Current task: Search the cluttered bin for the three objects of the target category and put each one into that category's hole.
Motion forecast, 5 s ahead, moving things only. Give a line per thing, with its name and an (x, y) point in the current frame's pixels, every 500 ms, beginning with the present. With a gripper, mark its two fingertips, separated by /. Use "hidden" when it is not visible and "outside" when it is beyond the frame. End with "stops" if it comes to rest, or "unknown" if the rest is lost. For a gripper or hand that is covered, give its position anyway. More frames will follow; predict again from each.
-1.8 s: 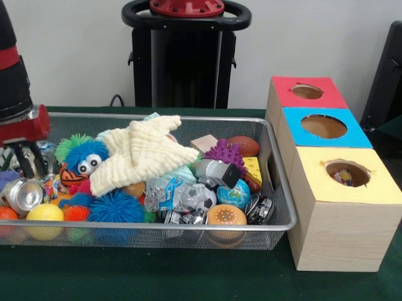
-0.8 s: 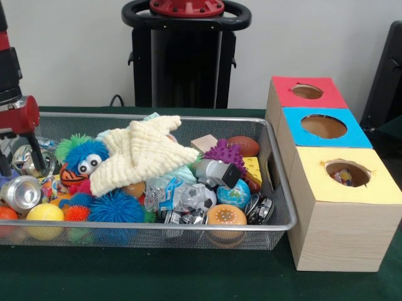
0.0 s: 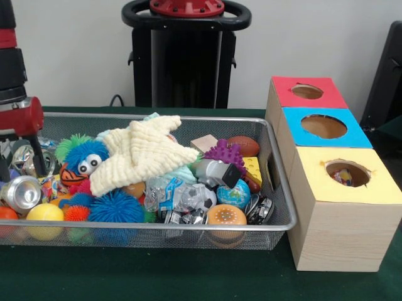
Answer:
gripper: (47, 180)/(20, 185) (69, 180)/(43, 186) (79, 182)/(54, 187) (83, 183)/(60, 188) (76, 183)/(53, 188) (64, 180)/(41, 184) (60, 182)/(37, 186) (57, 186)/(33, 190) (51, 189)/(36, 191) (40, 192)/(40, 192) (39, 192)/(39, 192)

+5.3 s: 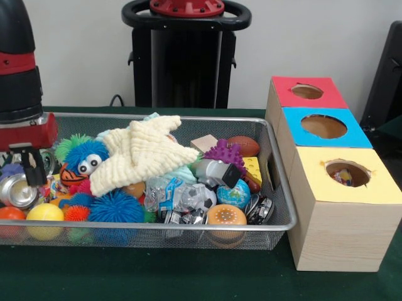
gripper: (38, 189)/(38, 189) (44, 151)/(44, 151) (45, 143)/(44, 143) (52, 151)/(25, 154) (59, 166)/(32, 169) (66, 185)/(40, 188) (75, 192)/(51, 195) (84, 195)/(61, 199) (71, 193)/(49, 196) (62, 191)/(41, 194) (62, 191)/(41, 194)

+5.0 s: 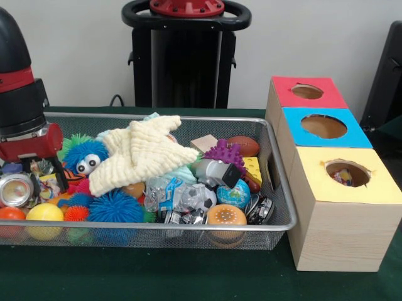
gripper: (62, 191)/(41, 194) (53, 193)/(51, 193) (51, 193)/(51, 193) (54, 193)/(54, 193) (68, 190)/(68, 190) (71, 188)/(66, 189) (80, 187)/(56, 191) (72, 191)/(48, 195) (63, 195)/(40, 199) (62, 199)/(39, 203) (63, 201)/(39, 205)

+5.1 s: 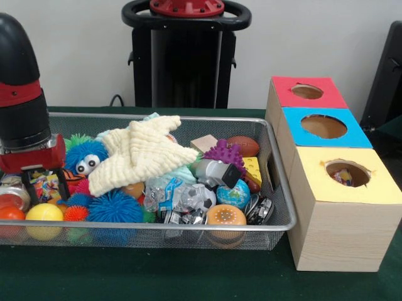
crumpled colorful paper: (45, 187) (45, 187) (45, 187) (44, 187) (44, 186) (44, 184) (43, 177) (41, 172) (39, 168) stops
crushed silver can: (11, 196) (11, 196) (11, 196) (10, 195) (10, 195) (11, 192) (15, 187) (15, 186) (16, 194) stops
crushed patterned can: (33, 161) (33, 161) (33, 161) (33, 161) (33, 161) (33, 160) (33, 156) (32, 151) (31, 147) stops
orange black-striped ball: (72, 174) (72, 174) (72, 174) (72, 174) (72, 174) (72, 173) (72, 170) (69, 166) (65, 165) stops
gripper: (63, 201)/(39, 205) (63, 201)/(39, 205) (62, 201)/(39, 205) (61, 200)/(38, 204) (61, 200)/(38, 204) (61, 197)/(37, 201) (62, 190)/(39, 193) (52, 184)/(40, 186) (36, 180)/(36, 180) (36, 179)/(36, 179) (42, 171)/(42, 171)

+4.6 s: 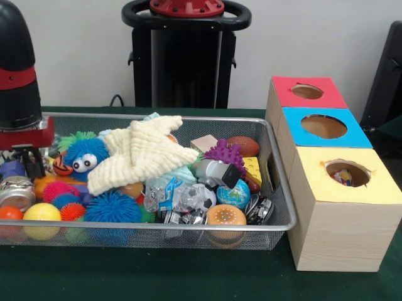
gripper: (36, 179)/(36, 179) (42, 171)/(42, 171) (47, 155)/(47, 155) (49, 147)/(49, 147) (51, 146)/(49, 146) (62, 145)/(39, 147) (66, 159)/(44, 161) (59, 166)/(37, 168) (55, 172)/(34, 174) (52, 175)/(35, 176) (44, 178)/(44, 178)

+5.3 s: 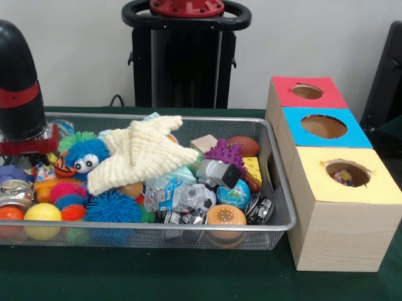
crumpled colorful paper: (40, 172) (35, 168) (31, 159) (29, 149) (64, 123) (126, 105) (153, 102) (170, 100) (196, 99) (197, 97) (188, 95)
gripper: (44, 178)/(44, 178) (35, 168)/(35, 168) (30, 160)/(30, 160) (27, 150)/(27, 150) (54, 127)/(54, 127) (116, 110)/(116, 110) (140, 107)/(140, 107) (156, 104)/(156, 104) (184, 104)/(184, 104) (179, 104)/(179, 104) (174, 95)/(174, 95)

